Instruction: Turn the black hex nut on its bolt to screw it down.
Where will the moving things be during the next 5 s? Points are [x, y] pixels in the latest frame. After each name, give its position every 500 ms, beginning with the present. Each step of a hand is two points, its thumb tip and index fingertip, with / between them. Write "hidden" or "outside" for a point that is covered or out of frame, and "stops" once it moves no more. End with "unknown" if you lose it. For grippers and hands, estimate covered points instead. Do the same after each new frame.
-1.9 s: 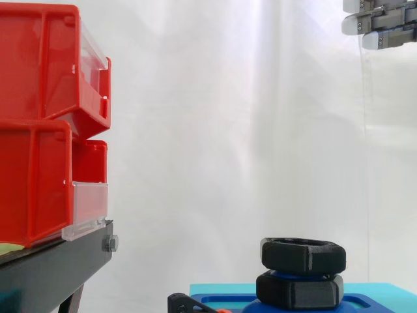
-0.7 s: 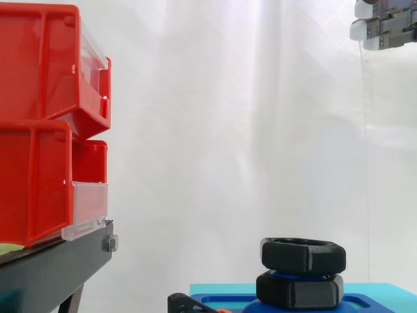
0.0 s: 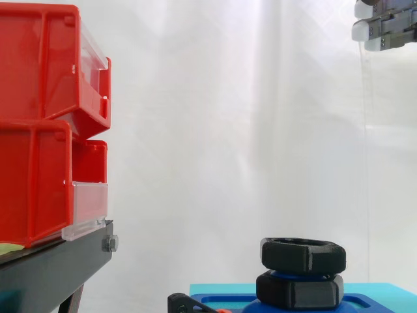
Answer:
five-fingered robot hand: outside outside [416, 0]/[317, 21] [394, 35]/[278, 75] [372, 70]/[239, 129] [345, 93]/[215, 149] [323, 176]/[214, 223] [317, 215]/[229, 271] [317, 218]/[238, 265] [316, 221]/[248, 260] [315, 215]/[254, 255]

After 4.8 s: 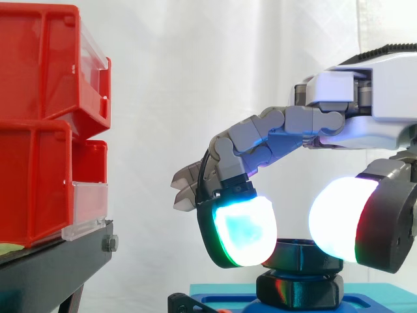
five-fingered robot hand: [316, 223]/[254, 257] [312, 202]/[255, 251] [307, 180]/[251, 244] [295, 154]/[227, 232] [283, 128]/[203, 219] [286, 176]/[219, 258] [288, 204]/[229, 281] [290, 202]/[233, 280] [294, 203]/[239, 280] [309, 207]/[249, 284] [316, 197]/[244, 270]

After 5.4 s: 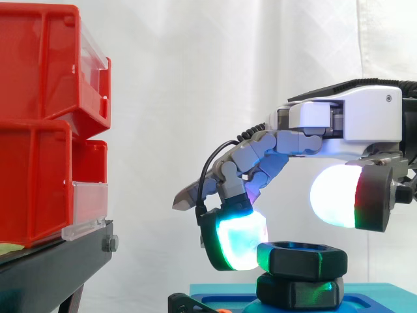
five-fingered robot hand: [316, 197]/[249, 262] [306, 158]/[246, 220] [301, 155]/[216, 227] [311, 183]/[229, 251] [321, 211]/[243, 275] [318, 263]/[240, 271] [328, 266]/[239, 272] [334, 261]/[222, 271] [347, 223]/[223, 267] [354, 181]/[238, 261] [351, 189]/[245, 256]

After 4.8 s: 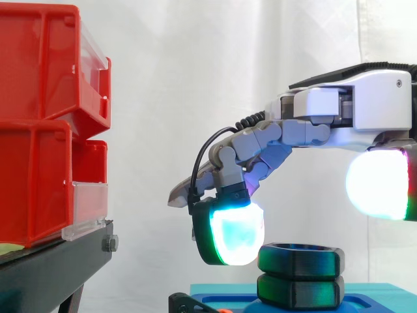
five-fingered robot hand: [352, 186]/[243, 258] [349, 192]/[248, 254] [345, 225]/[218, 246] [338, 270]/[211, 264] [332, 284]/[216, 274] [333, 287]/[234, 277] [329, 277]/[231, 268] [324, 265]/[222, 256] [313, 218]/[204, 216] [357, 149]/[247, 172] [406, 100]/[309, 134]

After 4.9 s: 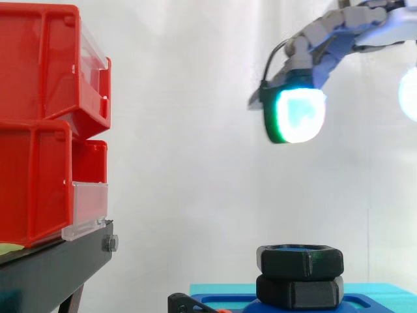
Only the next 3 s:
five-fingered robot hand: [404, 99]/[301, 136] [412, 102]/[341, 126] [416, 98]/[361, 109] [416, 87]/[354, 91] [416, 85]/[352, 87] stops

